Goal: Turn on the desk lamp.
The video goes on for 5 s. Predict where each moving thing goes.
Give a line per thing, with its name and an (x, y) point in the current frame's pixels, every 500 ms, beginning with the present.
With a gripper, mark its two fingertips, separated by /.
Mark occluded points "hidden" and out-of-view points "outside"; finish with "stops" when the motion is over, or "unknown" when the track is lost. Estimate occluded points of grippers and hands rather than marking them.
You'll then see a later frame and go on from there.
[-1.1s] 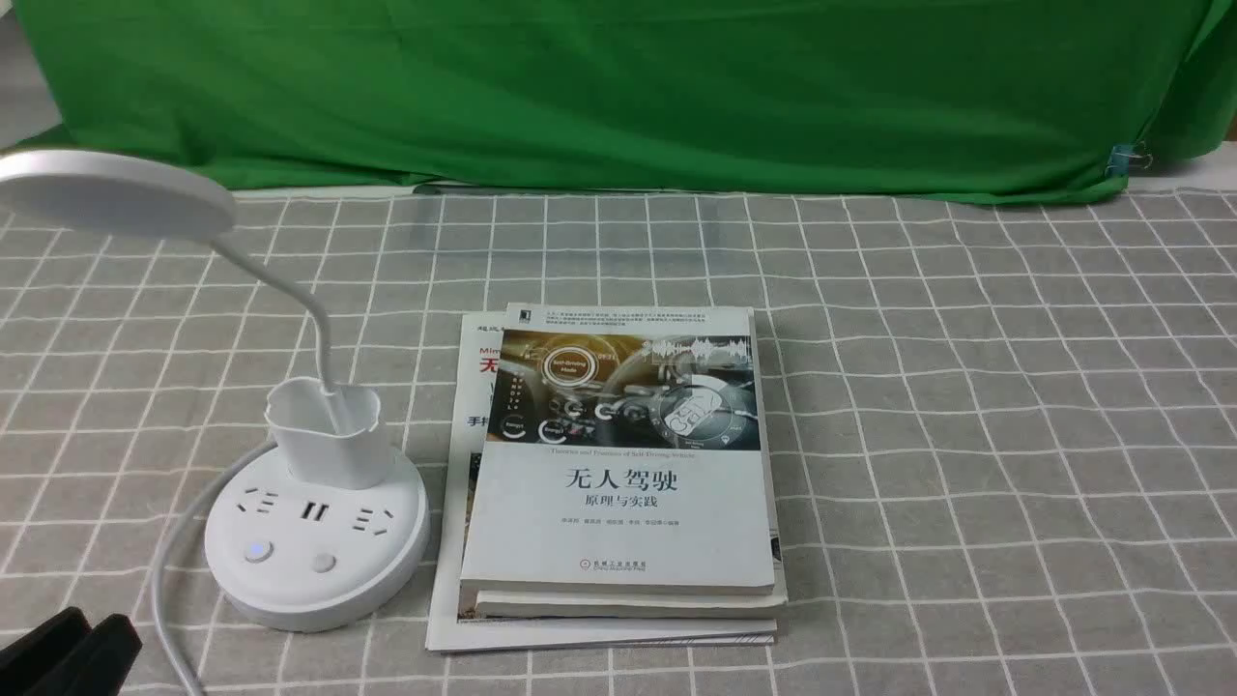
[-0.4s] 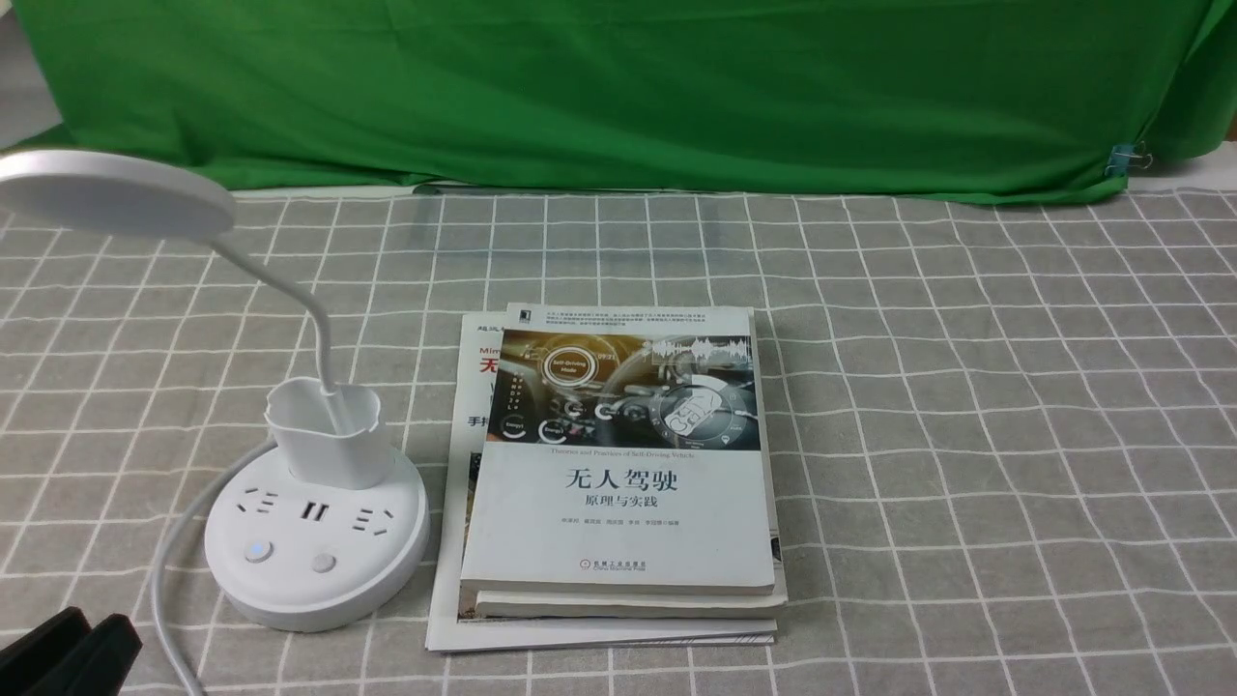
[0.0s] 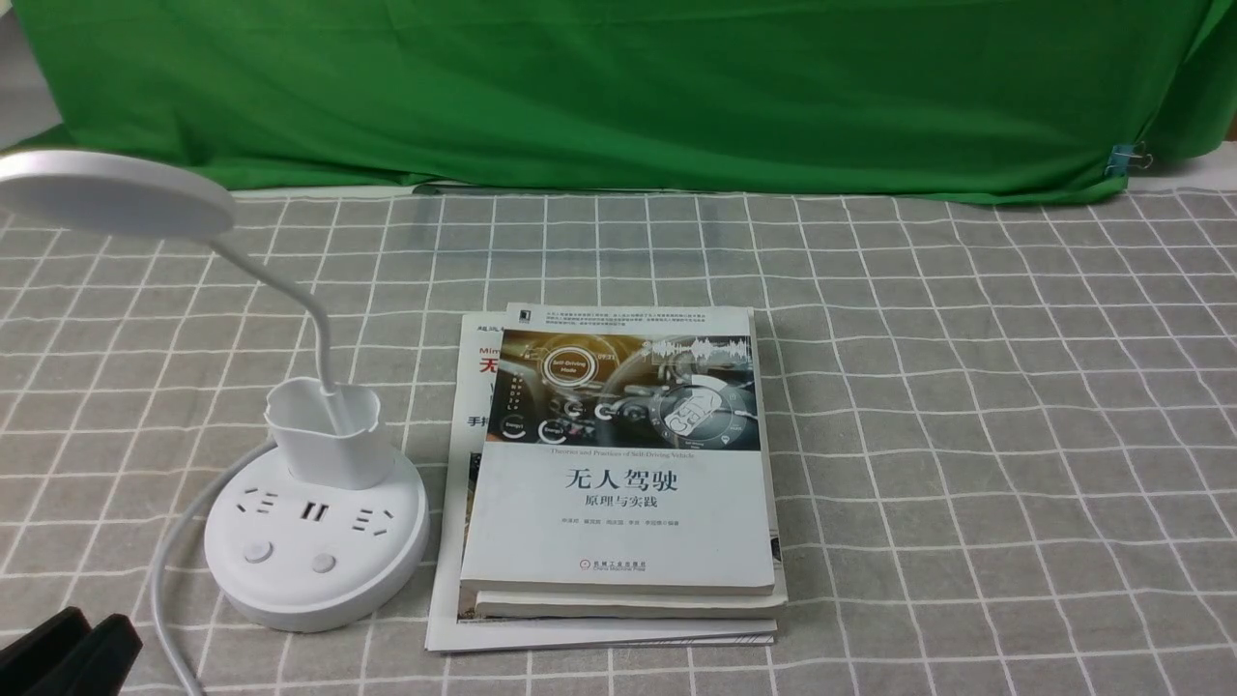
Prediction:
robot's left gripper: (82, 631)/(118, 638) (60, 593)/(100, 601) outside/(8, 518) outside/(49, 454) (173, 448)/(218, 451) (284, 522)/(290, 522) (304, 542)/(305, 543) (324, 545)/(325, 545) (319, 539)/(319, 539) (224, 568)/(225, 568) (146, 439)/(147, 439)

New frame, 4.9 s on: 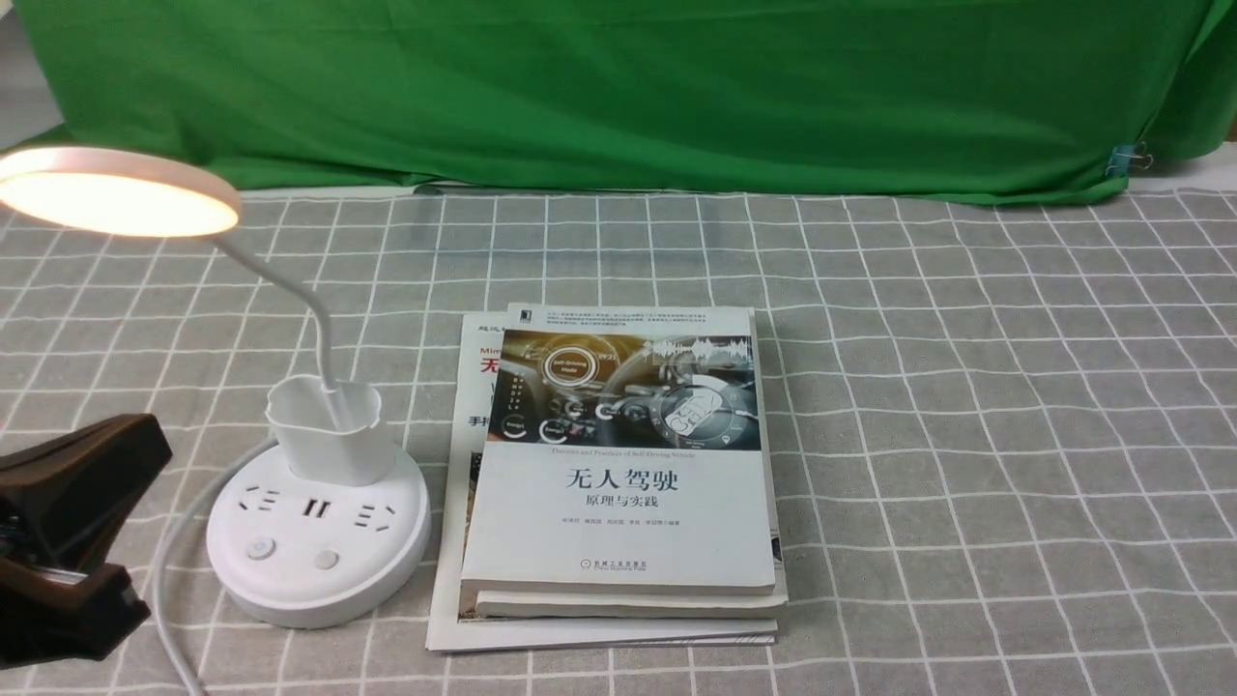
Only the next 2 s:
robot's left gripper: (146, 442)/(148, 442) (122, 460)/(124, 460) (5, 612)/(6, 612) outside outside

